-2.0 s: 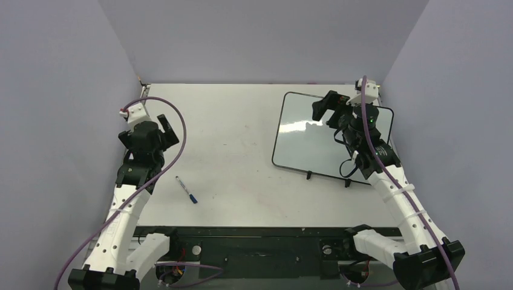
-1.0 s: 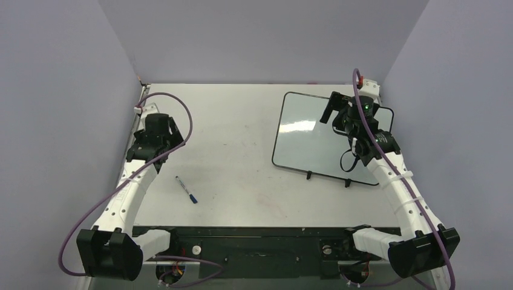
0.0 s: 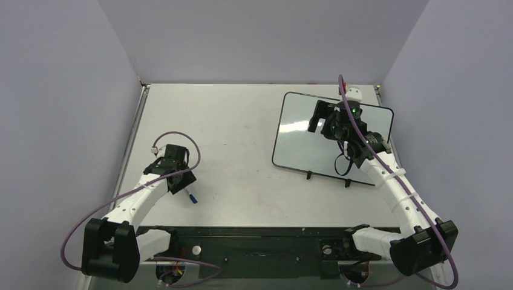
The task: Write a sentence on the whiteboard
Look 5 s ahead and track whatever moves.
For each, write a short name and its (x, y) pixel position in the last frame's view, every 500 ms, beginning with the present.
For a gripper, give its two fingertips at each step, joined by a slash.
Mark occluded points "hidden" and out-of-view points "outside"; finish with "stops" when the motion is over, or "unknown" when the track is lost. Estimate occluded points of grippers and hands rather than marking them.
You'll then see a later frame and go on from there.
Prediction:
white marker pen: (185, 188) (185, 188) (190, 185) (221, 161) (262, 160) (274, 161) (279, 153) (276, 141) (272, 133) stops
blue marker cap: (193, 199) (193, 199) (195, 196) (220, 177) (256, 174) (262, 173) (265, 165) (260, 149) (254, 141) stops
robot's left gripper: (180, 188)/(190, 181) (184, 194)/(192, 189) (190, 188)/(192, 188) (220, 165)/(222, 165) (263, 163)/(264, 165) (269, 166)/(270, 167) (257, 152)/(268, 168) (247, 146)/(254, 158) (254, 140)/(256, 148) (254, 137)/(254, 139) (254, 138)/(255, 140)
robot's right gripper: (311, 121)/(336, 126) (314, 123)/(338, 128) (312, 124)/(337, 128) (286, 136)/(305, 136) (268, 152)/(283, 149) (268, 156)/(269, 156) (272, 151)/(273, 151) (271, 129)/(272, 129) (268, 122)/(269, 122) stops

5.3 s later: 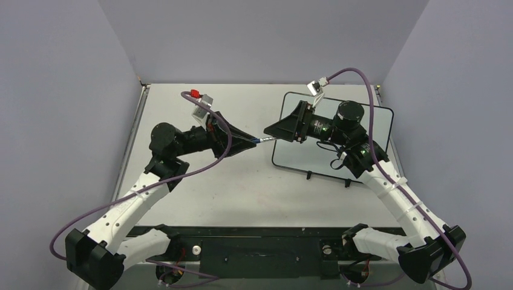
white marker pen: (276, 138) (276, 137) (276, 136) (275, 136) (274, 136) (284, 129) (315, 124) (351, 128) hidden hidden hidden
blue marker cap: (256, 141) (255, 139) (254, 138) (253, 139) (251, 138) (241, 134) (230, 150) hidden hidden (232, 184) (232, 184)
robot's left gripper: (255, 139)/(256, 141) (254, 134)/(254, 137) (255, 137)/(255, 139) (254, 137)/(254, 140) (253, 137)/(253, 140) (240, 132)/(240, 134) (227, 144)/(229, 145) (225, 177)/(228, 177) (227, 183)/(232, 183) (225, 179)/(239, 180) (249, 139)/(264, 143)
robot's right gripper: (265, 130)/(270, 130) (266, 135)/(268, 134) (265, 137)/(267, 136) (263, 137)/(265, 137) (262, 137)/(263, 137) (279, 126)/(279, 126) (304, 121)/(306, 121) (352, 120)/(355, 121) (368, 126)/(371, 127) (392, 132)/(395, 134) (407, 143)/(409, 145)

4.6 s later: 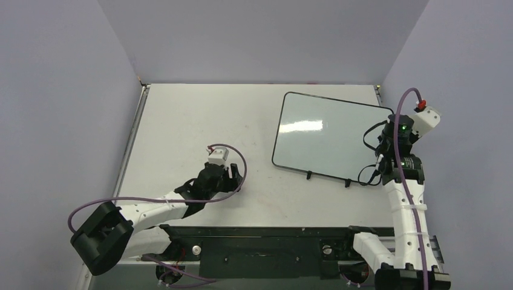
white marker pen: hidden hidden hidden hidden hidden hidden hidden hidden (291, 131) (304, 131) (332, 125)
black-framed whiteboard: (333, 138) (333, 138) (333, 138) (333, 138) (331, 137) (317, 137) (301, 138) (285, 136) (274, 134) (275, 135) (286, 132)
robot's left gripper: (227, 176)/(242, 178) (250, 136)/(265, 140) (265, 126)/(273, 129) (276, 125)/(280, 127) (283, 129)/(284, 129) (271, 132)/(271, 132) (255, 138)/(255, 138) (240, 140)/(241, 140) (227, 150)/(229, 150) (231, 151)/(233, 152) (243, 151)/(244, 152)
robot's right gripper: (395, 133)/(397, 135) (407, 144)/(409, 146) (404, 153)/(406, 154) (394, 151)/(395, 152) (388, 149)/(389, 151) (375, 147)/(376, 149) (357, 140)/(358, 141) (335, 131)/(337, 133) (274, 131)/(276, 132) (312, 124)/(314, 125) (343, 122)/(345, 123)

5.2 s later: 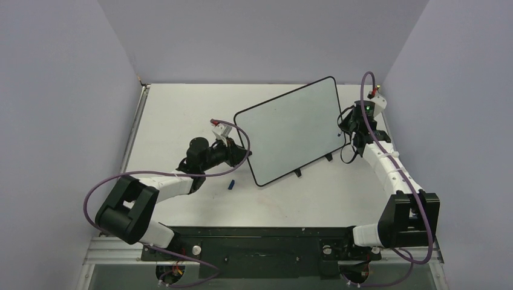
white marker pen: (345, 122) (347, 122) (348, 122) (349, 122) (349, 122) (336, 119) (303, 125) (277, 145) (270, 153) stops
robot's left gripper: (249, 150)/(251, 151) (249, 151)/(251, 152) (248, 151)/(251, 153) (246, 152)/(250, 154) (241, 147)/(250, 153) (225, 138)/(237, 145) (232, 116)/(242, 124) (252, 132)/(256, 139) (261, 139)/(262, 146) (265, 147)/(265, 150) (266, 150)/(266, 151)
robot's right gripper: (344, 122)/(346, 123) (346, 122)/(348, 124) (347, 121)/(349, 122) (347, 121)/(349, 123) (347, 123)/(348, 125) (339, 119)/(341, 119) (292, 127)/(294, 126) (273, 150)/(274, 148) (267, 158)/(267, 156) stops

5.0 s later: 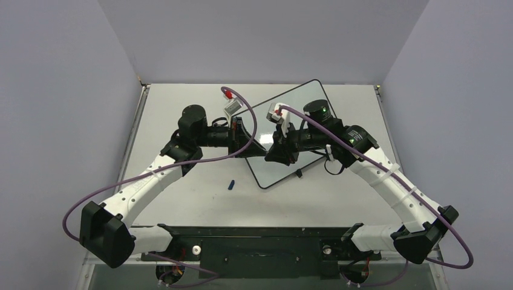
white marker pen: (267, 153) (263, 140) (258, 126) (260, 123) (263, 123) (264, 123) (264, 123) (263, 122) (262, 120) stops
robot's left gripper: (266, 150)/(266, 151) (261, 137)/(261, 138) (256, 124)/(256, 126) (261, 123)/(261, 124) (263, 123)/(263, 124) (262, 121)/(262, 127) (249, 116)/(249, 121) (251, 116)/(251, 117) (251, 115)/(251, 116) stops
robot's right gripper: (265, 158)/(266, 156) (269, 157)/(280, 140) (276, 130)/(279, 118) (267, 126)/(268, 119) (264, 122)/(264, 121) (264, 119)/(265, 118) (265, 119)/(265, 118) (264, 119)/(264, 118) (260, 123)/(262, 118) stops

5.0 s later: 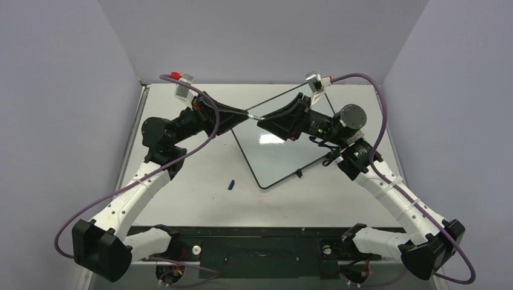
white marker pen: (259, 119) (259, 119) (265, 119) (290, 120) (302, 129) (302, 136) (303, 140) (299, 140) stops
robot's left gripper: (248, 113)/(248, 114) (248, 113)/(248, 115) (245, 114)/(246, 120) (226, 105)/(232, 110) (225, 107)/(233, 107) (233, 110)/(240, 109) (236, 112)/(241, 112) (239, 113)/(243, 112) (242, 103)/(245, 102) (247, 110)/(250, 109) (250, 112)/(252, 112)
robot's right gripper: (257, 122)/(258, 119) (258, 120)/(258, 118) (257, 121)/(257, 120) (286, 118)/(287, 117) (295, 126)/(297, 126) (296, 135)/(298, 134) (297, 139)/(299, 138) (291, 138)/(293, 137) stops

